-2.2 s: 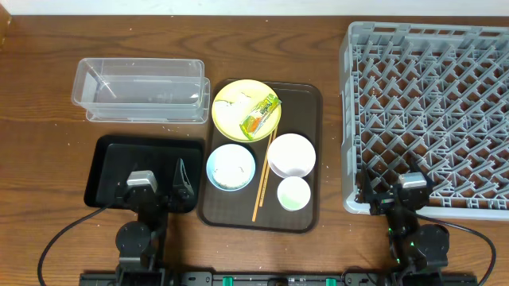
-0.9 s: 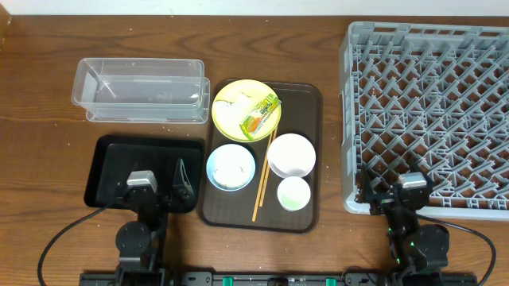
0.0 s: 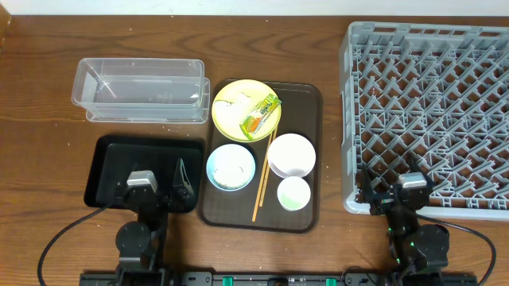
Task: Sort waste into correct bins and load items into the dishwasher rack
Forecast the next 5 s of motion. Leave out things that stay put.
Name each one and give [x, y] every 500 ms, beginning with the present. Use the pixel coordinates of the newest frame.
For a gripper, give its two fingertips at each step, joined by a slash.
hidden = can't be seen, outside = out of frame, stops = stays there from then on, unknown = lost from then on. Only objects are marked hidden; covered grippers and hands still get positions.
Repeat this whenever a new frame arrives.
green snack wrapper: [261, 116] [261, 116] [261, 116] [261, 116] [261, 116] [261, 116] [261, 116] [256, 114] [252, 107] [226, 102] [191, 100]
robot's left gripper: [137, 166]/[177, 161] [139, 166]/[179, 161] [137, 158]/[179, 152] [155, 147]/[195, 141] [158, 125]/[198, 121] [197, 86]/[233, 102] [223, 97]/[251, 114] [225, 108]/[239, 116] [231, 109]/[232, 110] [198, 76]/[199, 77] [143, 79]/[161, 81]
robot's right gripper: [363, 166]/[407, 160] [364, 165]/[407, 161] [374, 151]/[419, 152] [368, 135]/[412, 135] [360, 123]/[404, 122] stops

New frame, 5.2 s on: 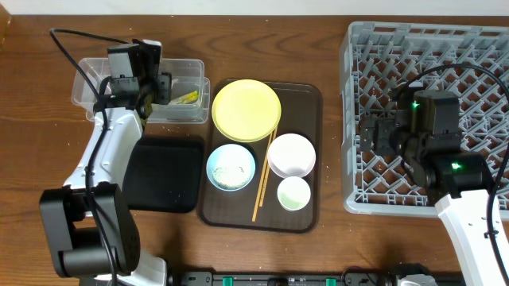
light blue bowl: [231, 168] [231, 168] [231, 168] [231, 168] [232, 169] [231, 168] [220, 162] [205, 158] [188, 157] [180, 158] [174, 156]
leftover rice: [231, 173] [231, 173] [231, 173] [231, 174] [232, 175] [231, 175] [218, 168] [201, 166] [180, 171] [173, 185] [173, 183]
robot's left gripper: [142, 78]/[163, 80] [196, 97]/[226, 102] [227, 152]/[259, 154] [241, 166]/[270, 170] [248, 177]/[267, 180] [255, 179]/[260, 180] [249, 173]/[249, 173] [214, 152]/[215, 152] [193, 155]/[193, 155] [175, 149]/[175, 148] [167, 145]/[167, 144]
robot's right gripper: [360, 124]/[403, 123] [360, 124]/[404, 123] [360, 126]/[404, 124] [360, 134]/[403, 132] [360, 137]/[403, 136] stops

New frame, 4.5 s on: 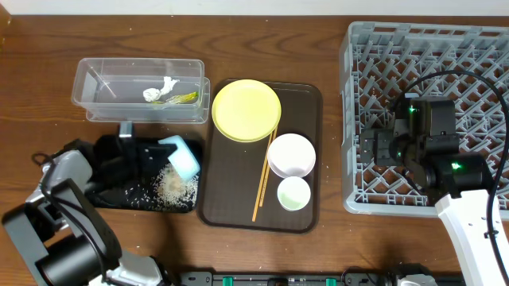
light blue bowl: [180, 158] [174, 156] [173, 154] [170, 155] [168, 149] [169, 150] [180, 147] [213, 161] [234, 171] [242, 174] [241, 175]
robot's left gripper: [175, 149]/[175, 148] [167, 145]/[167, 144] [167, 145]/[167, 144] [169, 152]/[169, 151] [167, 145]/[167, 144] [166, 144]/[166, 144] [174, 142]/[174, 142] [226, 162]/[227, 162] [248, 178]/[252, 179] [243, 167]/[261, 172] [264, 175]/[283, 183]

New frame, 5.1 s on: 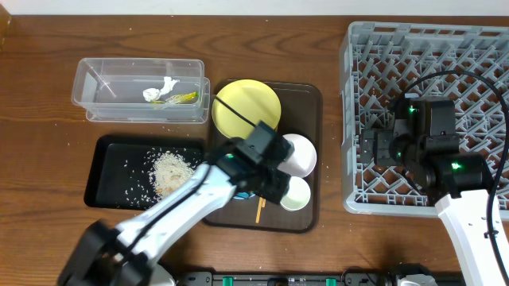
white cup: [293, 193] [288, 183] [271, 146] [279, 137] [287, 143] [286, 142] [327, 117] [383, 95] [448, 133] [441, 146] [438, 146]
robot's left gripper: [269, 183]/[286, 191] [279, 192]/[280, 192] [245, 129]/[246, 129] [272, 143]/[272, 142] [281, 149]/[282, 149] [281, 149]/[282, 149] [271, 147]/[278, 142] [225, 137]/[238, 133] [200, 145]/[214, 140] [195, 147]/[215, 141] [184, 162]/[206, 154]
robot's right gripper: [360, 139]/[403, 137] [360, 138]/[403, 136] [348, 118]/[389, 114] [303, 154]/[321, 137] [286, 160]/[293, 137] [287, 157]/[290, 141] [294, 153]/[303, 141] [381, 111]/[405, 110] [439, 132]/[464, 142] [425, 138]/[464, 156] [418, 101]/[452, 113]

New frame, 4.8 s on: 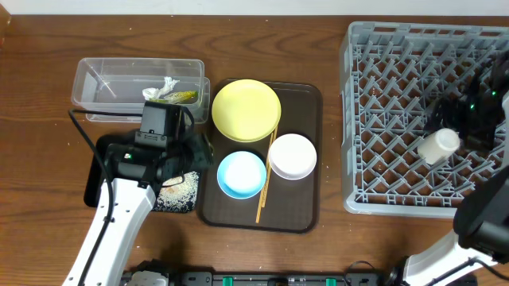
pale pink bowl: [292, 156] [292, 156] [298, 145] [304, 134] [322, 99] [382, 27] hidden hidden hidden hidden [370, 77]
robot's left gripper: [189, 157]/[210, 150] [177, 166]/[199, 158] [172, 171]/[195, 161] [171, 171]/[195, 161] stops
robot's right gripper: [426, 129]/[461, 147] [350, 100]/[382, 96] [300, 136]/[322, 126] [311, 148]/[311, 148] [346, 92]/[346, 92] [430, 15]/[430, 15] [420, 40]/[420, 40] [414, 48]/[414, 48] [400, 66]/[400, 66] [371, 73]/[396, 76] [318, 85]/[343, 83]

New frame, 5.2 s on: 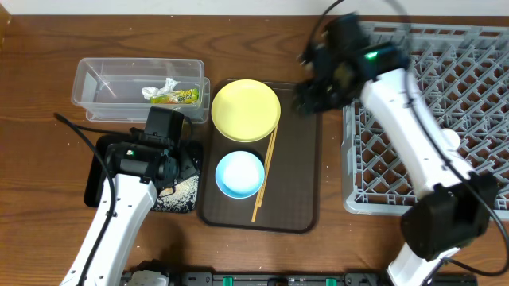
light blue bowl: [239, 175] [239, 175] [247, 176] [273, 136] [350, 69] hidden hidden hidden hidden hidden hidden
pair of wooden chopsticks: [265, 173] [265, 173] [271, 174] [278, 173] stops
robot's right gripper: [288, 115]/[311, 109] [261, 169]/[278, 160] [266, 171]/[271, 169] [284, 154]/[284, 154] [386, 55]/[386, 55] [479, 36]/[479, 36] [465, 55]/[465, 55] [463, 62]/[463, 62] [458, 79]/[458, 79] [416, 95]/[430, 94] [398, 75]/[429, 76]

